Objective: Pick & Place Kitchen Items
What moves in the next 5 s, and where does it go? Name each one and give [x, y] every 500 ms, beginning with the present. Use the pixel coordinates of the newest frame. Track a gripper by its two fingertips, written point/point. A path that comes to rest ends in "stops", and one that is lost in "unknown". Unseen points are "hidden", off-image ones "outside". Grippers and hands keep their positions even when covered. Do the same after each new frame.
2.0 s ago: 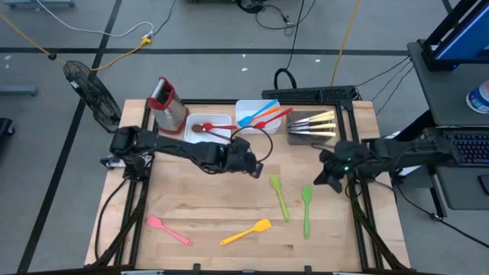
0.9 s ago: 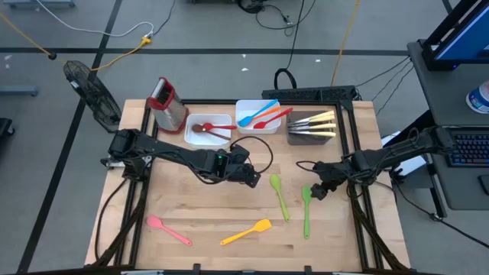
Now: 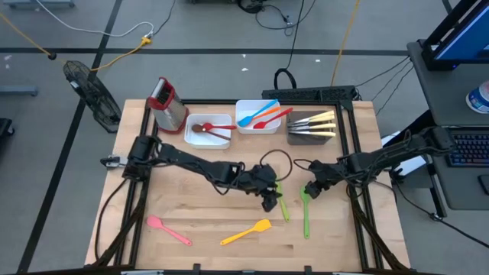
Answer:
green spatula: [306, 211] [306, 211] [306, 211] [306, 211] [306, 211] [306, 211] [301, 212] [295, 211] stops
robot's left gripper: [278, 185]/[283, 194] [289, 211]/[294, 220] [309, 215]/[316, 221] [303, 221]/[311, 226] [295, 209]/[303, 215] [285, 202]/[294, 209] [283, 201]/[293, 207] [283, 201]/[292, 208] [279, 203]/[288, 210] stops
robot's right gripper: [305, 190]/[311, 186] [305, 189]/[311, 184] [304, 189]/[309, 184] [301, 190]/[305, 185] [302, 195]/[305, 189] [313, 211]/[316, 205] [296, 212]/[301, 207] [291, 197]/[295, 194] [292, 200]/[295, 196] [299, 211]/[299, 209] [298, 215]/[298, 213]

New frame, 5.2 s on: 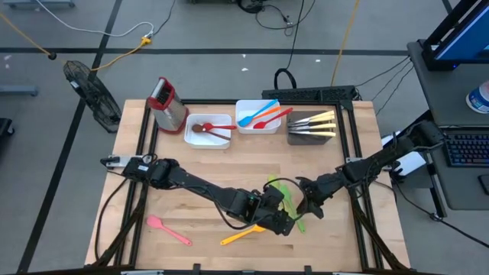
green spatula: [293, 208] [292, 208] [292, 208] [294, 204] [299, 191] [300, 185] stops
robot's left gripper: [280, 206]/[289, 213] [280, 205]/[289, 213] [278, 202]/[287, 210] [273, 199]/[282, 207] [273, 198]/[282, 206] [272, 199]/[282, 207] [272, 199]/[282, 207] [272, 198]/[282, 206] [273, 198]/[282, 206] [273, 198]/[282, 206] [274, 192]/[284, 200]
robot's right gripper: [296, 214]/[296, 212] [294, 204]/[295, 200] [288, 207]/[290, 202] [293, 195]/[294, 190] [294, 174]/[297, 169] [294, 173]/[296, 168] [293, 177]/[295, 172] [303, 177]/[305, 173] [296, 178]/[297, 173] [295, 178]/[297, 167] [292, 171]/[298, 161]

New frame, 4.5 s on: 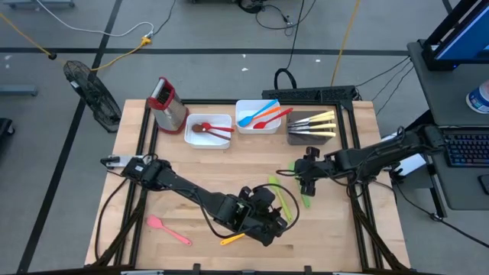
green spatula: [300, 185] [300, 185] [300, 185] [300, 182] [302, 177] [305, 173] [309, 171] [307, 151] [298, 129] [285, 113] [276, 107]
robot's left gripper: [273, 198]/[282, 206] [274, 192]/[284, 200] [275, 191]/[284, 199] [275, 191]/[284, 199] [275, 191]/[284, 199] [275, 191]/[284, 199] [268, 193]/[277, 201] [253, 182]/[264, 189] [235, 155]/[245, 162] [221, 147]/[226, 150] [219, 145]/[222, 147]
robot's right gripper: [295, 178]/[297, 167] [292, 171]/[298, 161] [292, 173]/[297, 163] [295, 175]/[300, 167] [300, 174]/[302, 171] [297, 174]/[298, 174] [295, 171]/[295, 170] [290, 148]/[290, 147] [278, 116]/[278, 116] [268, 107]/[268, 106] [261, 113]/[260, 113]

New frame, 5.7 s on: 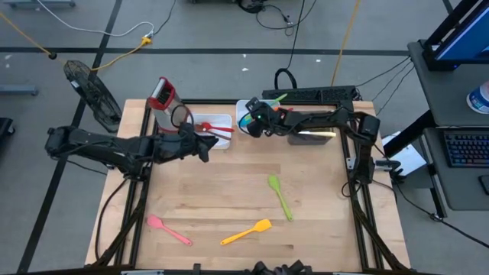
robot's left gripper: [216, 136]/[219, 138] [217, 134]/[220, 136] [218, 134]/[220, 136] [218, 134]/[220, 136] [218, 132]/[220, 135] [218, 132]/[220, 134] [218, 143]/[220, 146] [211, 174]/[214, 174] [200, 210]/[204, 209] [170, 224]/[176, 222] [143, 231]/[150, 231]
robot's right gripper: [251, 114]/[251, 113] [251, 112]/[251, 111] [251, 116]/[249, 113] [247, 119]/[246, 115] [248, 119]/[247, 115] [247, 121]/[246, 117] [256, 113]/[257, 108] [282, 117]/[285, 112] [286, 122]/[289, 117] stops

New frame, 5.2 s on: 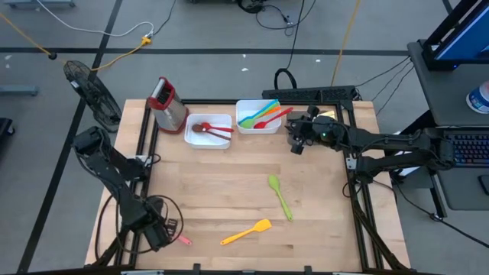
pink spatula: [168, 230] [168, 230] [169, 229] [170, 226] [174, 218] [181, 208] [189, 201] stops
robot's left gripper: [148, 227]/[154, 228] [149, 227]/[154, 229] [152, 230]/[158, 232] [155, 228]/[159, 232] [158, 211]/[162, 215] [169, 199]/[173, 201] [175, 187]/[180, 189] [194, 189]/[199, 190] [188, 186]/[198, 187] [182, 187]/[197, 190] [186, 188]/[198, 191]

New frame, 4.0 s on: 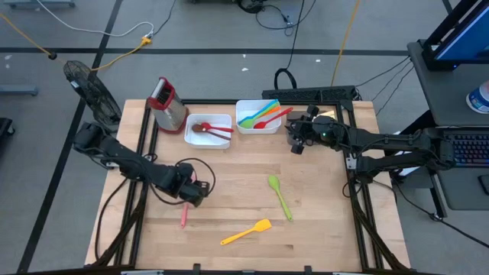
pink spatula: [189, 200] [189, 200] [190, 201] [189, 201] [198, 193] [222, 174] [234, 157] [246, 140] [255, 132] [260, 129] [264, 128]
robot's left gripper: [188, 186]/[198, 187] [182, 187]/[197, 190] [186, 188]/[198, 191] [189, 188]/[193, 189] [193, 186]/[193, 186] [223, 160]/[223, 160] [242, 128]/[242, 128] [247, 120]/[247, 120] [255, 115]/[255, 115] [257, 113]/[257, 113] [263, 113]/[263, 113]
robot's right gripper: [284, 126]/[287, 121] [285, 126]/[287, 120] [285, 126]/[287, 120] [285, 126]/[287, 120] [285, 126]/[287, 120] [285, 126]/[287, 120] [281, 133]/[283, 128] [279, 147]/[278, 140] [273, 151]/[269, 144] [272, 148]/[268, 142] [268, 150]/[265, 145]

